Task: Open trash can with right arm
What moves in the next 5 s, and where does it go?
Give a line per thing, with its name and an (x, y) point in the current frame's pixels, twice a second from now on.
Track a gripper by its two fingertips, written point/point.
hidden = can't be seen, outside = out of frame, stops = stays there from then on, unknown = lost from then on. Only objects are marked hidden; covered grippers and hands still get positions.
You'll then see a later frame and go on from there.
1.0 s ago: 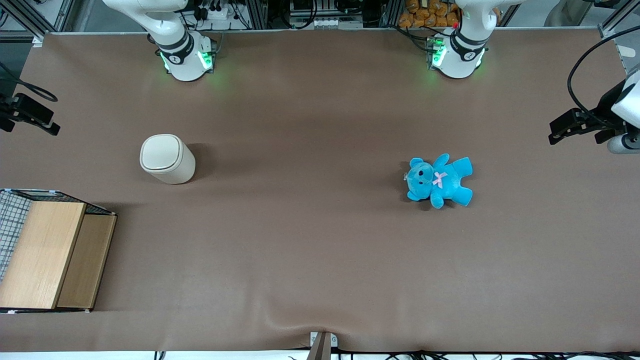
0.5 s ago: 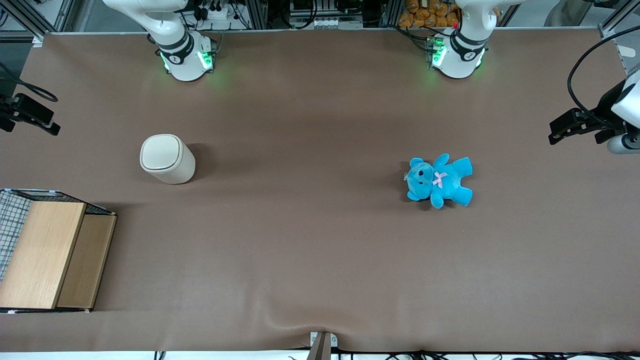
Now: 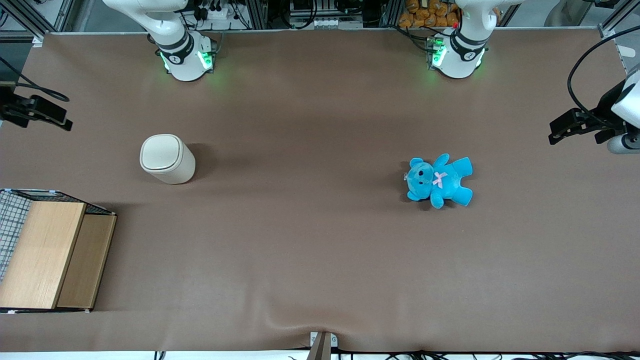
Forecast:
left gripper: (72, 123)/(70, 130) (94, 126)/(92, 132) (110, 131)/(108, 137) (125, 136)/(124, 143) (135, 140)/(134, 147) (142, 144)/(141, 151) (149, 147)/(148, 154) (150, 148)/(149, 155) (146, 146)/(145, 152) (143, 140)/(142, 146) (159, 136)/(158, 142)

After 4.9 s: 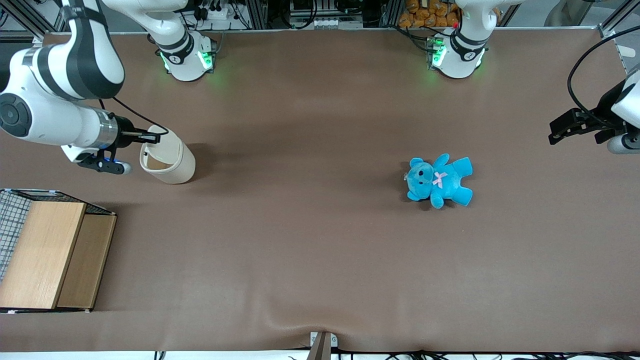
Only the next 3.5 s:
left gripper: (160, 136)/(159, 142) (156, 135)/(154, 141) (119, 128)/(117, 135) (65, 122)/(63, 129) (45, 115)/(43, 122) (47, 112)/(45, 119) (54, 112)/(51, 120) (55, 113)/(53, 121)

